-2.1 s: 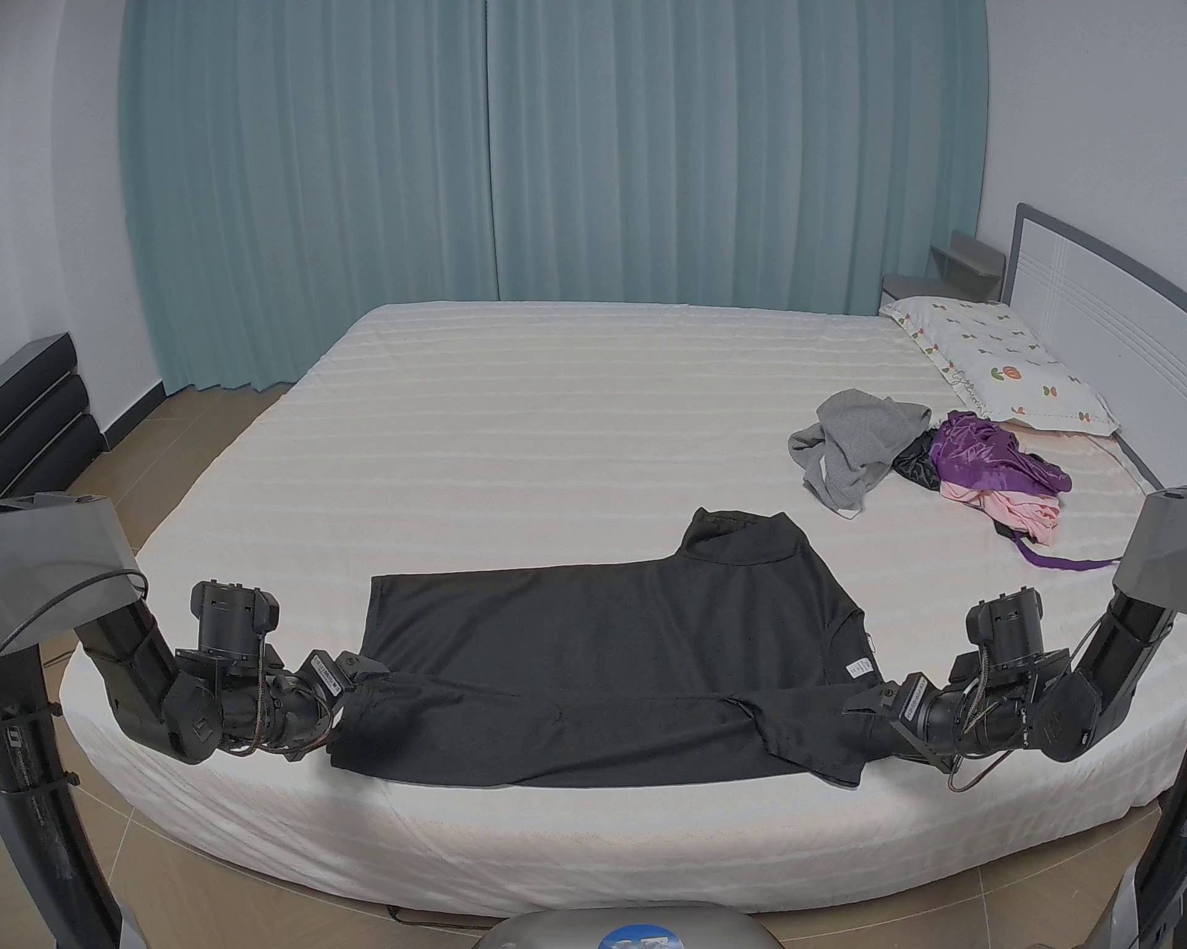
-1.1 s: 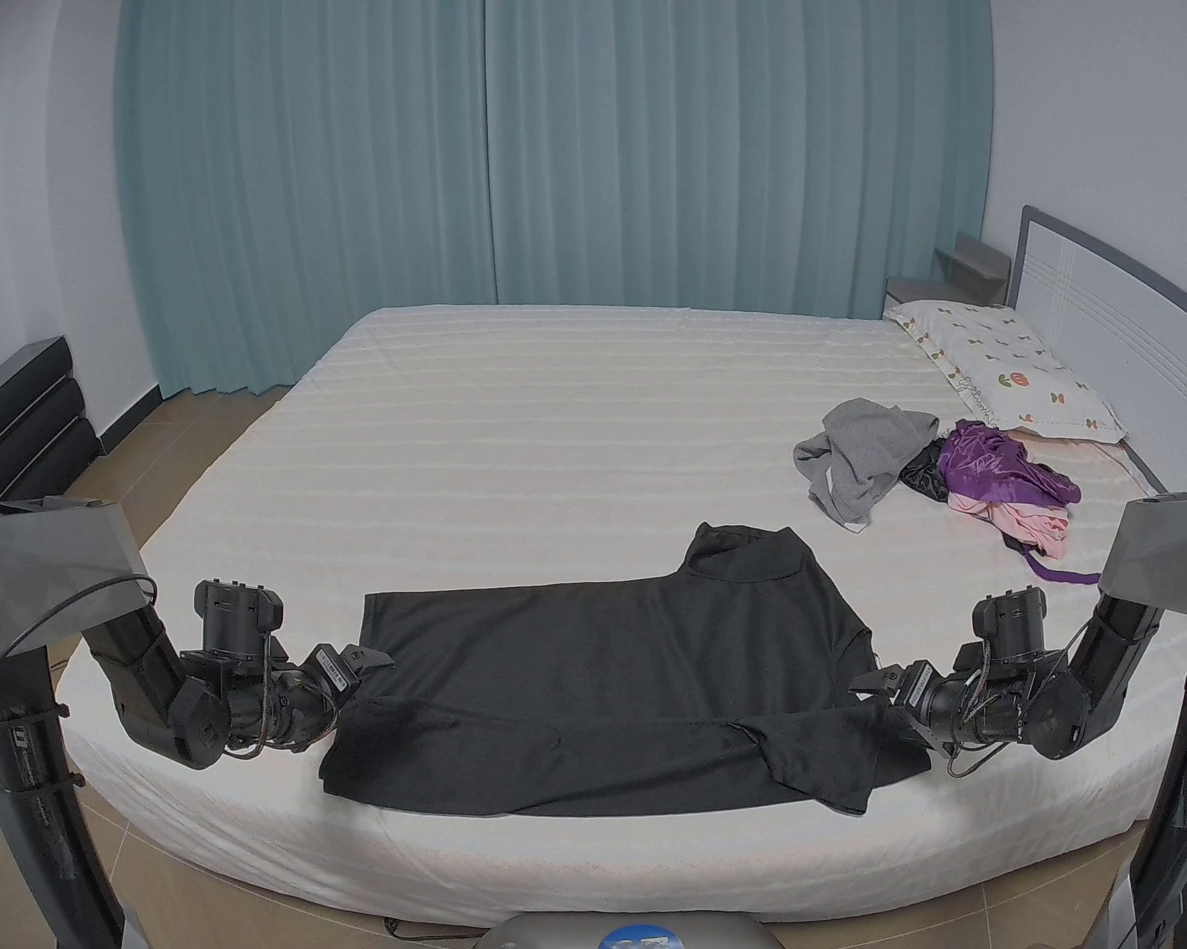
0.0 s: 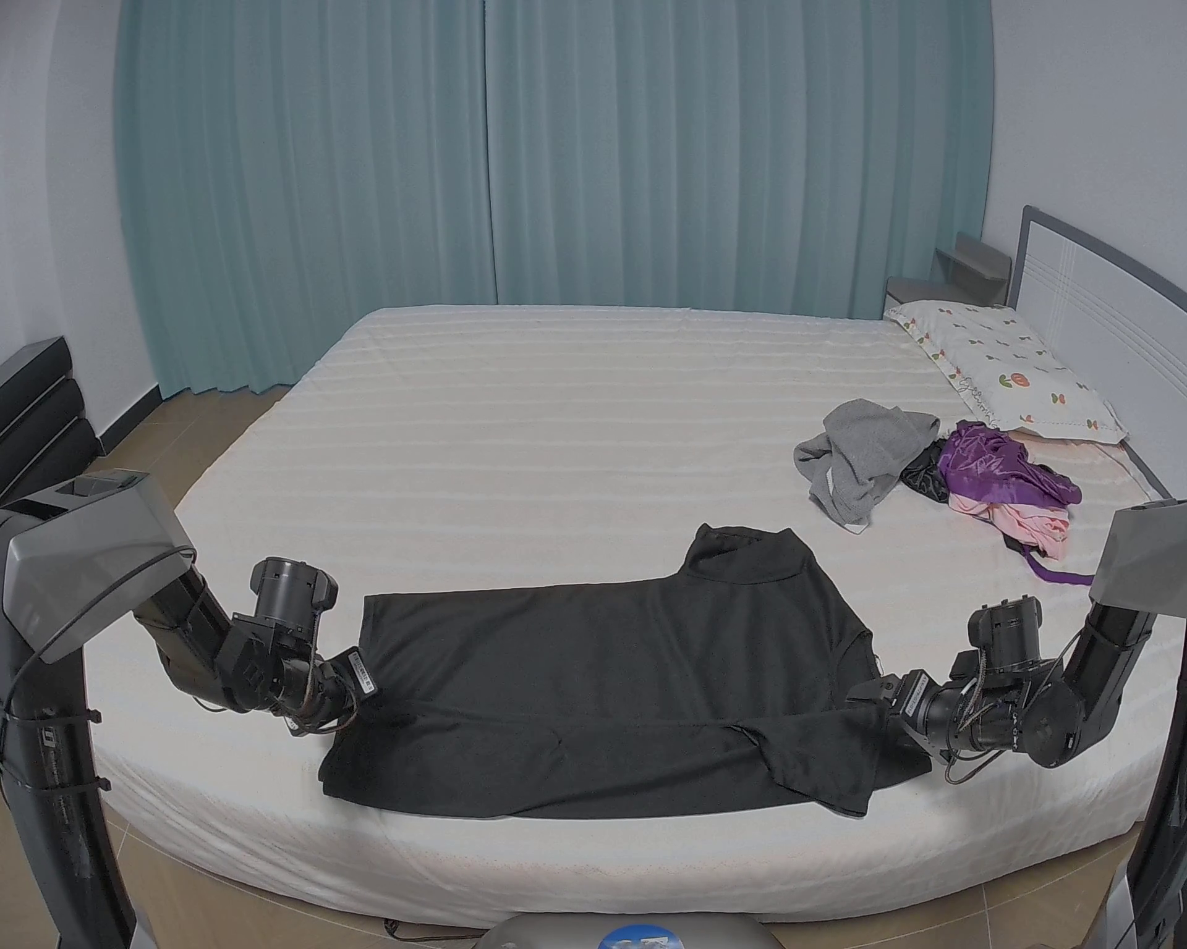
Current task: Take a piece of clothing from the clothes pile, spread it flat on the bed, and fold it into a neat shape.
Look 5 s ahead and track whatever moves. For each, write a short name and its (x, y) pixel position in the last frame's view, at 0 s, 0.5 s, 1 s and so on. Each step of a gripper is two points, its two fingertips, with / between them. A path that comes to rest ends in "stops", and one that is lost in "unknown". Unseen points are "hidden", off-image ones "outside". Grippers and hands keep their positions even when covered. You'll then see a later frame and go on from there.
robot's left gripper: (359, 701)/(363, 699) (336, 682)/(339, 680) (332, 685)/(335, 683) (332, 685)/(336, 683) (331, 686)/(335, 683) (325, 692)/(328, 689) (309, 705)/(313, 702) (293, 719)/(297, 717) (276, 750)/(280, 748) (273, 768)/(277, 766) (293, 731)/(297, 729)
robot's right gripper: (851, 697)/(900, 741) (851, 685)/(904, 715) (829, 679)/(883, 691) (833, 700)/(886, 703) (849, 717)/(891, 718) (879, 721)/(882, 721) (906, 717)/(909, 717) (933, 711)/(935, 712) (944, 722)/(946, 722) (950, 730)/(953, 731) (935, 696)/(938, 697)

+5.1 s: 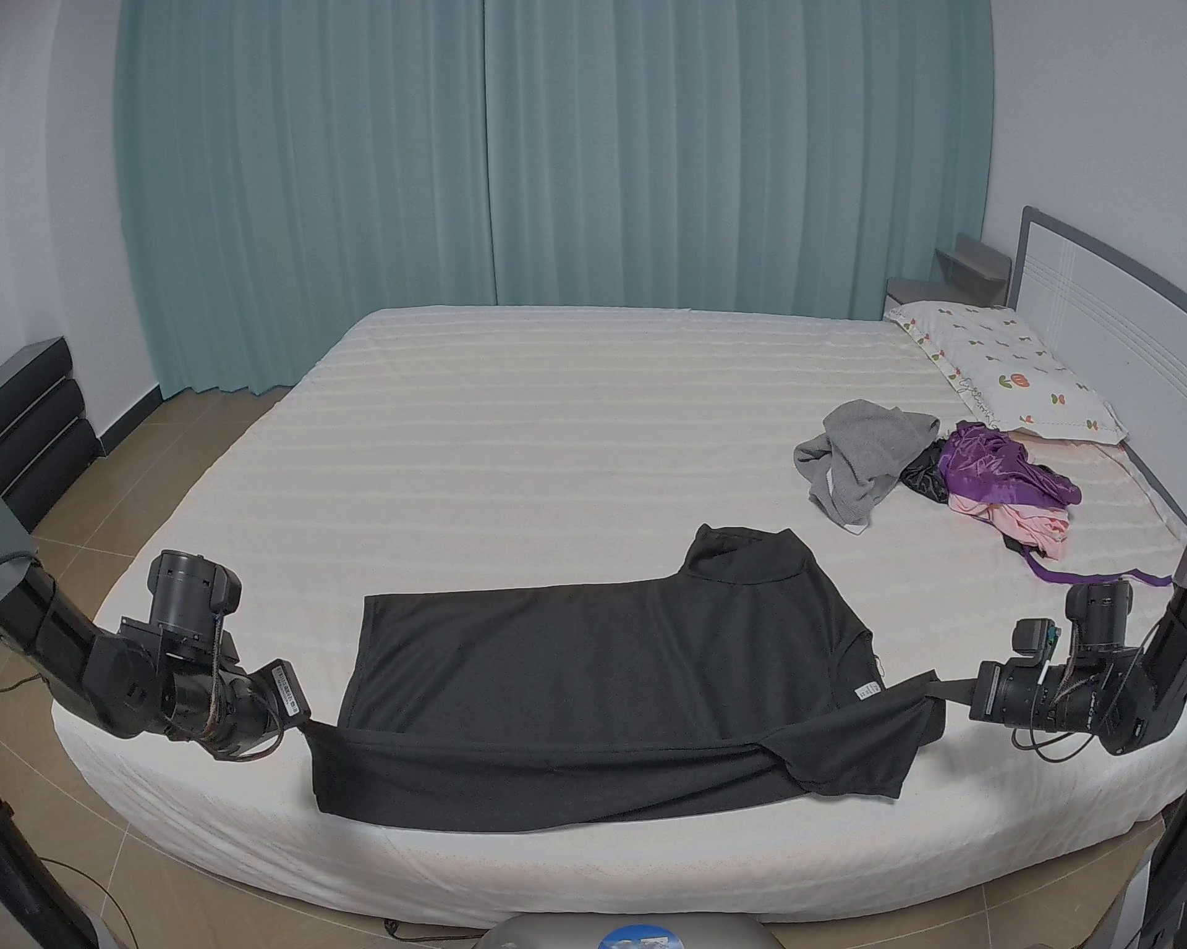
robot's left gripper: (297, 722)/(301, 720) (292, 699)/(296, 697) (285, 698)/(289, 696) (309, 700)/(312, 698) (335, 697)/(338, 695) (320, 716)/(376, 682) (327, 731)/(384, 679) (323, 736)/(378, 683) (315, 736)/(369, 682) stops
robot's right gripper: (929, 689)/(932, 690) (919, 678)/(922, 679) (920, 675)/(923, 676) (903, 664)/(906, 665) (882, 657)/(884, 658) (851, 652)/(887, 665) (843, 677)/(888, 702) (829, 718)/(881, 732) (863, 730)/(866, 731) (883, 729)/(886, 730) (856, 704)/(907, 729)

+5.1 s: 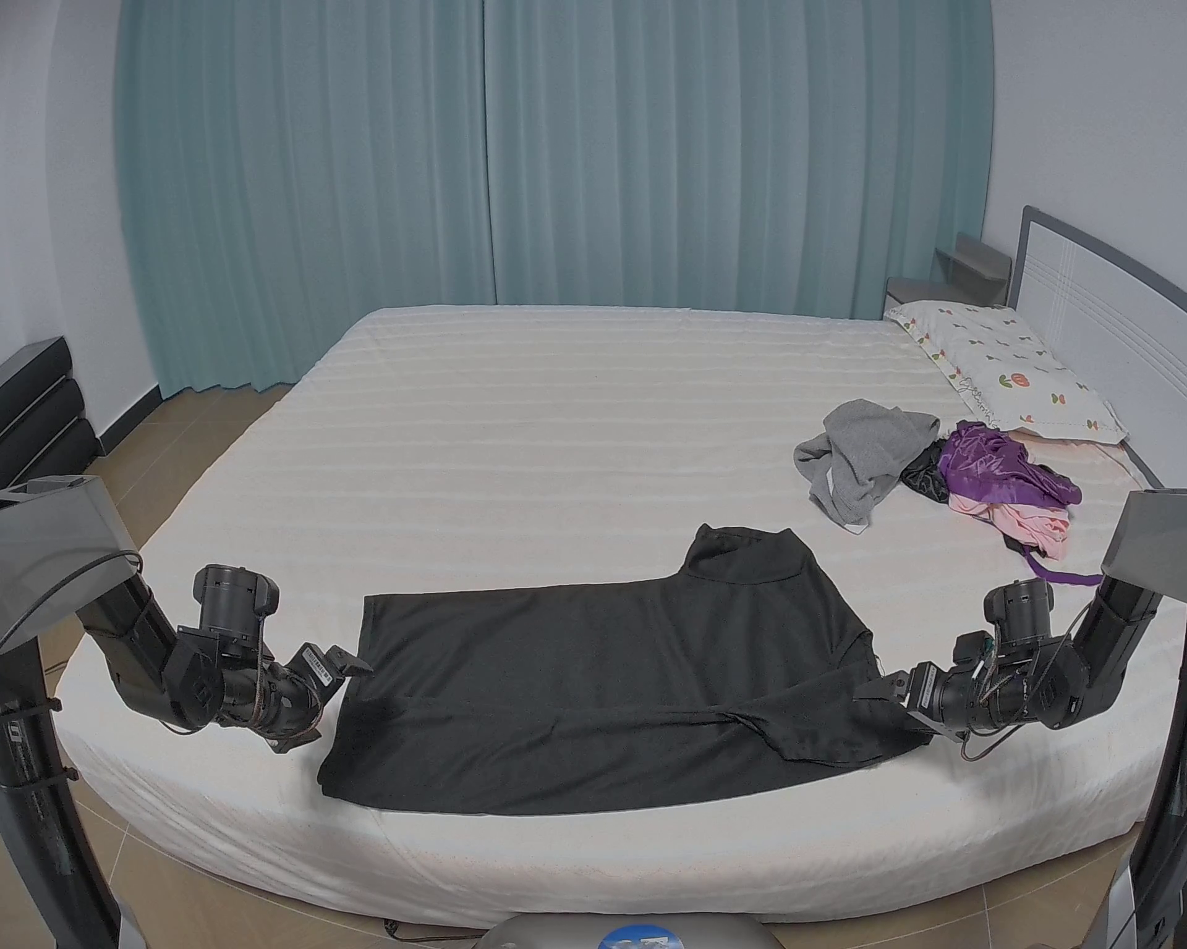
black T-shirt: (627, 686) (627, 706) (619, 710) (614, 713) stops
robot's left gripper: (319, 733)/(369, 674) (318, 739)/(368, 681) (318, 743)/(368, 684) (314, 691)/(363, 630) (322, 623)/(375, 576) (334, 624)/(389, 591) (347, 630)/(375, 613) (353, 615)/(356, 613) stops
robot's right gripper: (857, 695)/(906, 725) (860, 683)/(907, 719) (862, 684)/(908, 720) (858, 685)/(904, 722) (859, 670)/(900, 714) (858, 675)/(899, 718) (858, 678)/(899, 720) (845, 632)/(891, 673) (792, 570)/(844, 604) (763, 554)/(817, 578) (792, 570)/(795, 572)

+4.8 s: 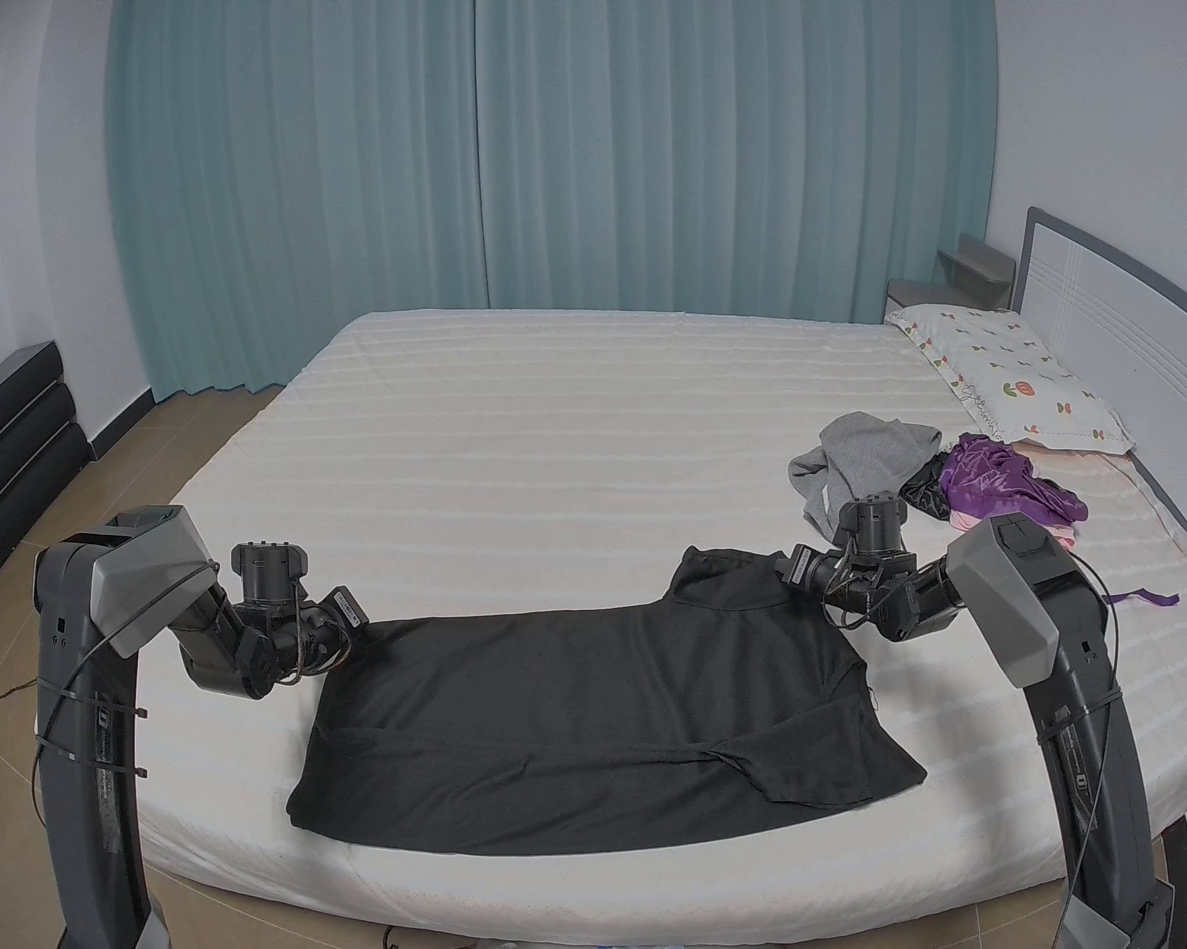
black T-shirt: (608, 717) (608, 715) (605, 710) (601, 708) (600, 711) (599, 715) (603, 732) (605, 745) stops
robot's left gripper: (360, 622)/(362, 620) (356, 612)/(359, 610) (345, 594)/(348, 591) (336, 588)/(338, 585) (324, 581)/(327, 578) (326, 605)/(328, 602) (317, 636)/(320, 634) (316, 673)/(319, 670) (313, 713)/(316, 712) (303, 741)/(331, 725) (294, 704)/(349, 666)
robot's right gripper: (781, 567)/(797, 574) (797, 561)/(800, 563) (815, 544)/(818, 546) (818, 548)/(821, 550) (817, 543)/(820, 545) (820, 568)/(823, 570) (835, 596)/(837, 598) (849, 641)/(852, 643) (864, 683)/(867, 685) (845, 691)/(879, 710) (835, 633)/(884, 664)

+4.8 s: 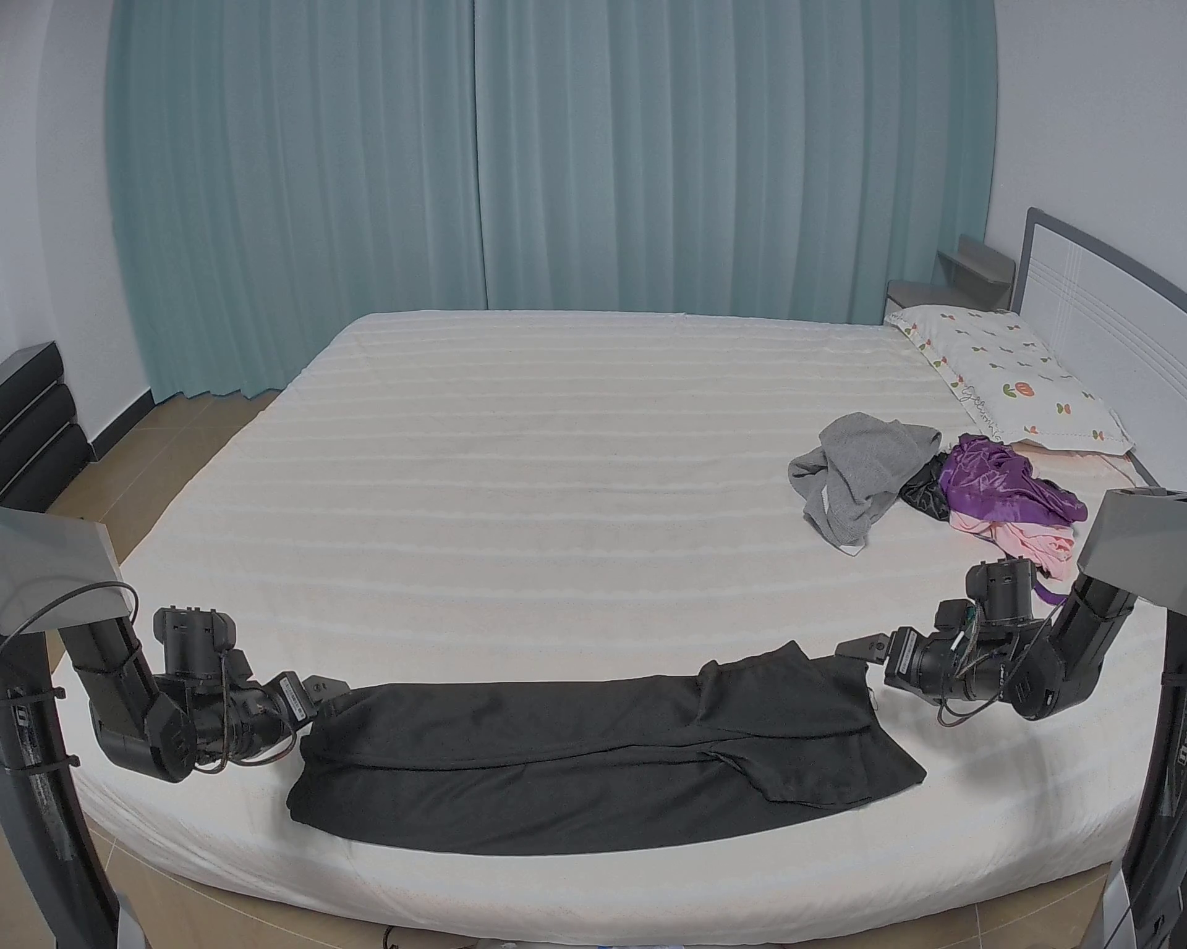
black T-shirt: (606, 754) (606, 754) (606, 754) (605, 754) (605, 754) (606, 751) (606, 751) (606, 751) (608, 730) (608, 714) (608, 710)
robot's left gripper: (290, 728)/(346, 692) (298, 699)/(356, 663) (329, 689)/(332, 687) (314, 676)/(317, 673) (315, 673)/(318, 671) (317, 670)/(320, 668) (308, 667)/(333, 646) (283, 699)/(330, 648) (280, 744)/(326, 690) (281, 774)/(333, 728) (286, 769)/(345, 728)
robot's right gripper: (839, 652)/(887, 681) (827, 629)/(876, 664) (826, 634)/(876, 668) (825, 633)/(873, 670) (839, 650)/(855, 661) (859, 641)/(862, 644) (844, 626)/(878, 657) (864, 633)/(907, 684) (888, 664)/(923, 722) (882, 684)/(919, 742) (871, 698)/(912, 753)

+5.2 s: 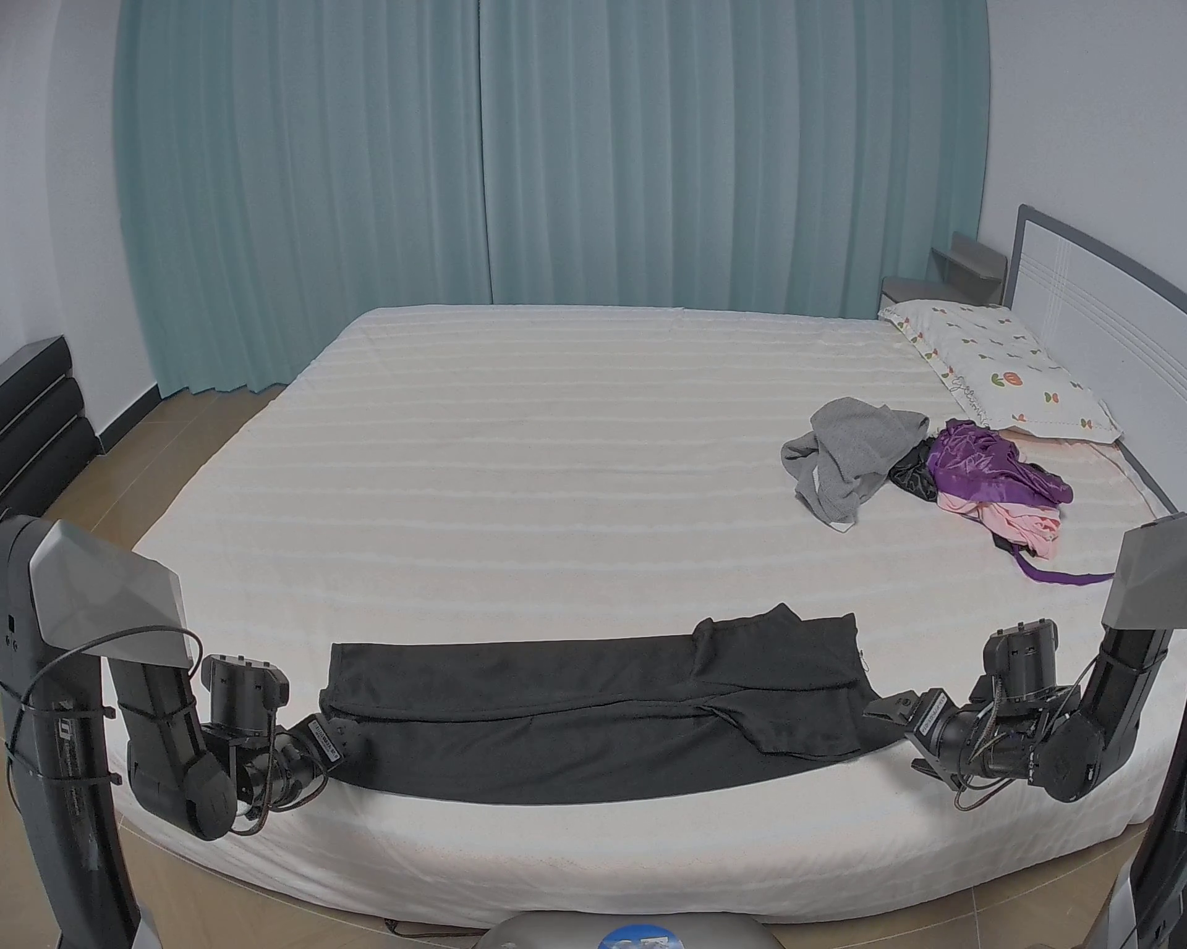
black T-shirt: (608, 710) (608, 710) (608, 707) (606, 705) (606, 718) (606, 737) stops
robot's left gripper: (302, 765)/(354, 730) (323, 747)/(327, 744) (322, 744)/(326, 742) (308, 731)/(312, 728) (295, 741)/(299, 739) (298, 774)/(302, 772) (269, 794)/(335, 765) (258, 728)/(317, 690) (306, 720)/(367, 684) (334, 699)/(337, 696) (340, 684)/(344, 682)
robot's right gripper: (870, 711)/(915, 762) (846, 725)/(899, 768) (850, 724)/(869, 739) (868, 736)/(871, 738) (883, 767)/(886, 769) (885, 787)/(888, 789) (868, 770)/(930, 797) (905, 737)/(962, 767) (904, 713)/(956, 750) (884, 674)/(931, 722) (824, 691)/(880, 735)

